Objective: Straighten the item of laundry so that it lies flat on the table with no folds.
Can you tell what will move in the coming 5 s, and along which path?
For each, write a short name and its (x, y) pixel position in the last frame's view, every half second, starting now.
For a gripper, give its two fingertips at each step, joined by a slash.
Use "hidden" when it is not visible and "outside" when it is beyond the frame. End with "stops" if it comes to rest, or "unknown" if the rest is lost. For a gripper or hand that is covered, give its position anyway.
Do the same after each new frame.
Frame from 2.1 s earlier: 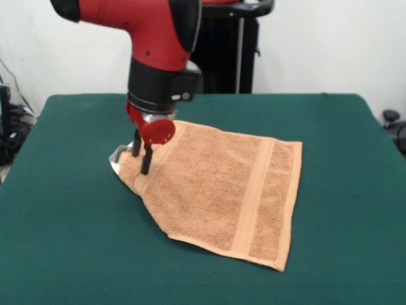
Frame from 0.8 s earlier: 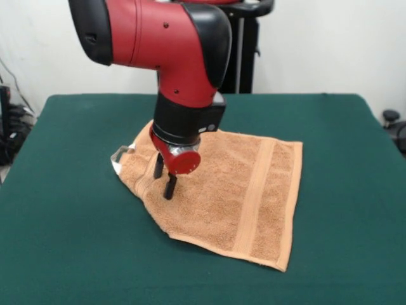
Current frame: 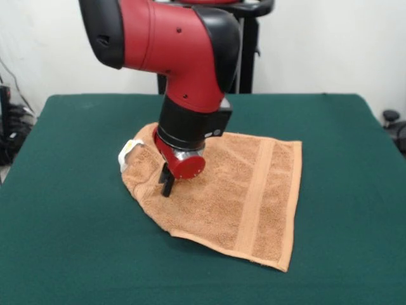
orange towel: (219, 188) (225, 188) (230, 188) (237, 186) (242, 184) (235, 182) (232, 179) (215, 171) (195, 166) (187, 173) (184, 174)
gripper: (163, 193)/(163, 193) (173, 192)/(173, 192) (179, 193)/(178, 193) (199, 177)/(199, 177) (205, 170)/(205, 170) (185, 158)/(185, 158) (186, 149)/(186, 149) (175, 139)/(175, 139) (154, 136)/(154, 135) (140, 162)/(137, 155) (139, 172)/(131, 152)

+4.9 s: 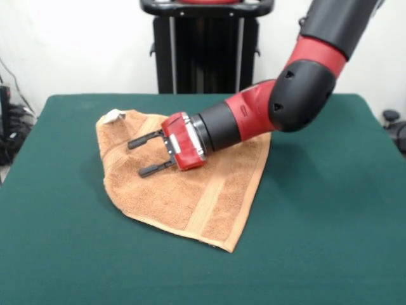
gripper: (138, 172)/(131, 152) (137, 171)/(129, 151) (105, 164)/(99, 143) (47, 164)/(44, 145) (42, 184)/(44, 169) (43, 192)/(47, 179) (45, 191)/(49, 179) (51, 191)/(54, 179) (68, 195)/(69, 183) (81, 198)/(82, 186) (98, 202)/(99, 191)

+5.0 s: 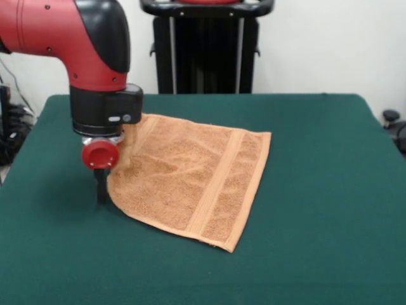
orange towel: (188, 175) (198, 169) (192, 169) (185, 171) (184, 172) stops
gripper: (97, 202)/(97, 190) (150, 206)/(149, 194) (189, 200)/(183, 189) (224, 185)/(213, 174) (222, 180)/(210, 169) (205, 196)/(195, 184) (178, 204)/(171, 189) (133, 206)/(129, 190) (77, 234)/(75, 216) (70, 243)/(69, 223) (68, 245)/(70, 224)

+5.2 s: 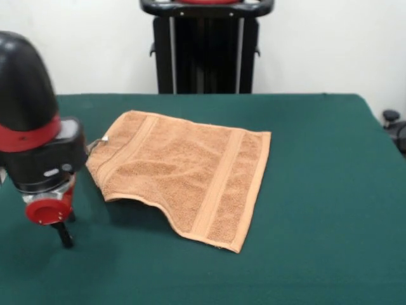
gripper: (65, 245)/(68, 226) (67, 242)/(68, 226) (62, 241)/(66, 226) (58, 241)/(65, 227) (55, 240)/(65, 228) (52, 241)/(65, 229) (58, 242)/(67, 230) (66, 244)/(69, 231) (65, 244)/(69, 232) (64, 245)/(69, 232) (74, 248)/(72, 233)

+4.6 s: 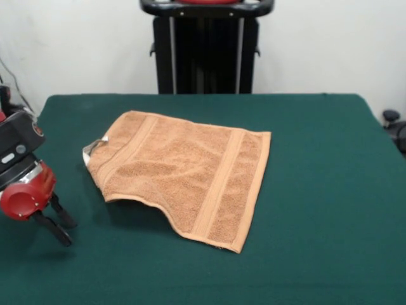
gripper: (65, 245)/(69, 232) (75, 249)/(72, 233) (81, 251)/(74, 234) (81, 253)/(74, 234) (83, 253)/(72, 234) (83, 254)/(73, 234) (82, 253)/(75, 235) (80, 252)/(75, 235) (77, 252)/(75, 235) (78, 251)/(76, 234) (97, 250)/(92, 233)

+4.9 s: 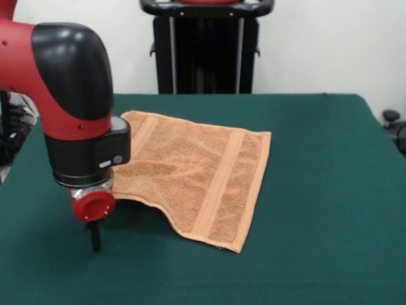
gripper: (86, 250)/(81, 233) (103, 248)/(98, 231) (107, 238)/(105, 222) (97, 241)/(100, 225) (92, 236)/(99, 224) (98, 215)/(104, 217) (87, 207)/(94, 215) (80, 192)/(90, 201) (76, 210)/(86, 218) (79, 216)/(88, 223) (97, 231)/(100, 237)

